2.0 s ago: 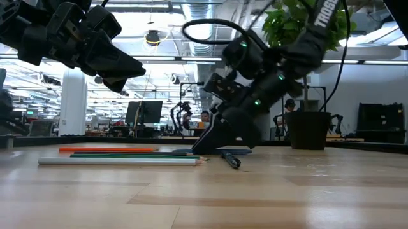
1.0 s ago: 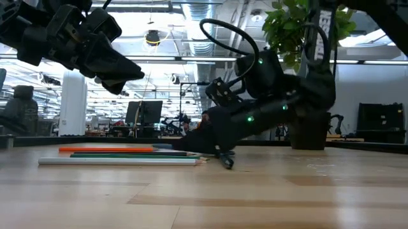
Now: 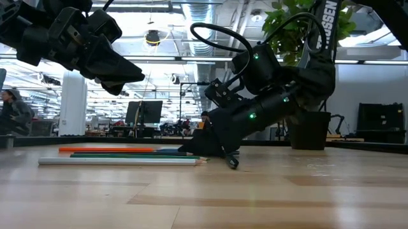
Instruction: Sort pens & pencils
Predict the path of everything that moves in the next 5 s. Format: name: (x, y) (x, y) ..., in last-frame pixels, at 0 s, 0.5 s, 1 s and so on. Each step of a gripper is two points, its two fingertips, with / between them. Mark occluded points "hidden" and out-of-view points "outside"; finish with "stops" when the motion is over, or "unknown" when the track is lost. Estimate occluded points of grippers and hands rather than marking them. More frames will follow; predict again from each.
blue pen: (198, 151) (198, 151) (197, 151) (195, 151) (195, 149) (200, 140) (197, 126) (195, 94) (209, 56) (215, 28) hidden
robot's left gripper: (143, 76)/(141, 72) (143, 76)/(141, 72) (143, 76)/(141, 72) (143, 76)/(141, 72) (143, 76)/(141, 72) (143, 76)/(141, 72) (143, 76)/(141, 72) (142, 77)/(139, 73) (142, 76)/(139, 72) (144, 71)/(141, 66) (145, 53)/(141, 47)
robot's right gripper: (186, 159)/(187, 157) (186, 159)/(187, 158) (186, 159)/(187, 158) (181, 154)/(181, 154) (180, 152)/(181, 152) (183, 138)/(183, 138) (175, 128)/(176, 128) (178, 89)/(179, 89) (193, 51)/(194, 53) (203, 9)/(203, 12) outside

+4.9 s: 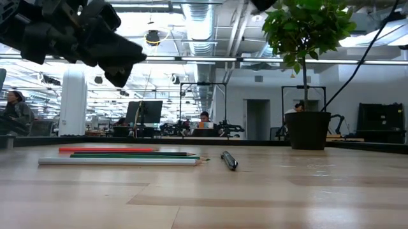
robot's left gripper: (145, 55)/(142, 50) (146, 45)/(142, 39) (148, 22)/(144, 16) (148, 23)/(144, 16) (148, 23)/(144, 17) (149, 24)/(145, 17) (148, 24)/(144, 17) (148, 25)/(144, 19) stops

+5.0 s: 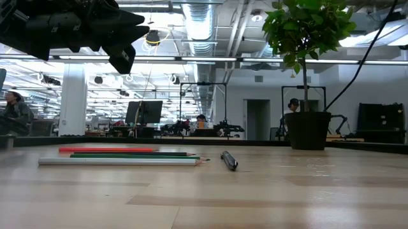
robot's left gripper: (148, 28)/(144, 21) (148, 28)/(144, 21) (148, 28)/(144, 21) (148, 28)/(144, 21) (148, 28)/(144, 21) (148, 37)/(145, 30) (149, 37)/(145, 31) (154, 41)/(152, 35) (158, 31)/(156, 25) (193, 59)/(193, 54) (217, 72)/(219, 66)
robot's right gripper: outside outside outside outside outside outside outside (294, 23)/(290, 35) (272, 39)/(273, 48) (273, 39)/(273, 48) (278, 57)/(279, 63)

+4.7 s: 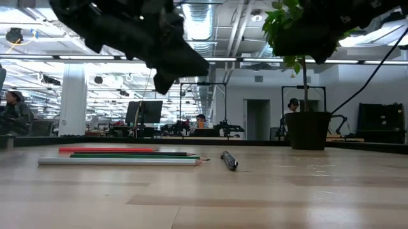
robot's left gripper: (206, 72)/(207, 67) (220, 68)/(222, 62) (208, 74)/(212, 70) (208, 73)/(212, 70) (216, 64)/(215, 60) (218, 66)/(219, 62) (214, 108)/(217, 106) (235, 111)/(240, 110) (199, 122)/(204, 123) (193, 87)/(198, 87) (165, 65)/(167, 63)
robot's right gripper: (275, 46)/(276, 53) (278, 63)/(279, 68) (276, 61)/(278, 65) (275, 60)/(277, 64) (275, 60)/(277, 64) (276, 61)/(278, 64) (276, 61)/(278, 65) (282, 71)/(284, 74) (281, 76)/(282, 80) (245, 93)/(247, 96) (217, 107)/(224, 111)

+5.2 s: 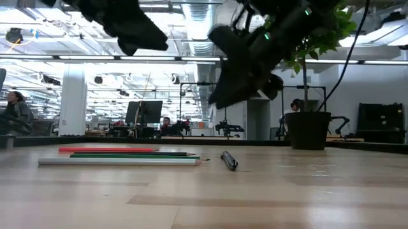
black pen: (229, 160) (229, 160) (229, 160) (229, 160) (229, 160) (229, 160) (233, 160) (249, 160) (264, 159) (290, 158) (320, 156)
robot's left gripper: (167, 47)/(166, 41) (164, 51)/(162, 44) (168, 43)/(166, 35) stops
robot's right gripper: (211, 101)/(219, 106) (220, 102)/(228, 108) (222, 105)/(229, 111) (196, 137)/(201, 140) (204, 140)/(206, 140) (209, 143)/(210, 143) (226, 153)/(226, 153) (241, 161)/(241, 161) (255, 167)/(255, 167) (281, 168)/(281, 168) (319, 157)/(319, 156)

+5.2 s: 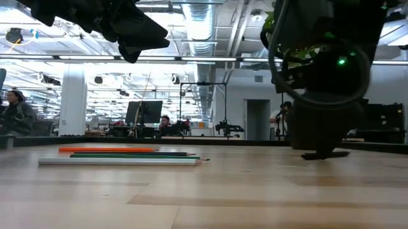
robot's left gripper: (168, 43)/(166, 35) (167, 45)/(165, 38) (167, 46)/(166, 38) (168, 44)/(167, 36) (170, 38)/(169, 29) (170, 38)/(169, 30) (170, 42)/(169, 35) (169, 45)/(169, 37) (167, 50)/(167, 42) (165, 54)/(165, 47) (163, 60)/(163, 51)
robot's right gripper: (320, 155)/(321, 154) (291, 89)/(292, 89) (322, 63)/(320, 63) (339, 80)/(336, 80) (315, 84)/(312, 85) (314, 110)/(312, 111) (299, 103)/(299, 104) (308, 102)/(307, 103) (304, 104)/(303, 105) (302, 89)/(301, 92) (316, 87)/(309, 98)

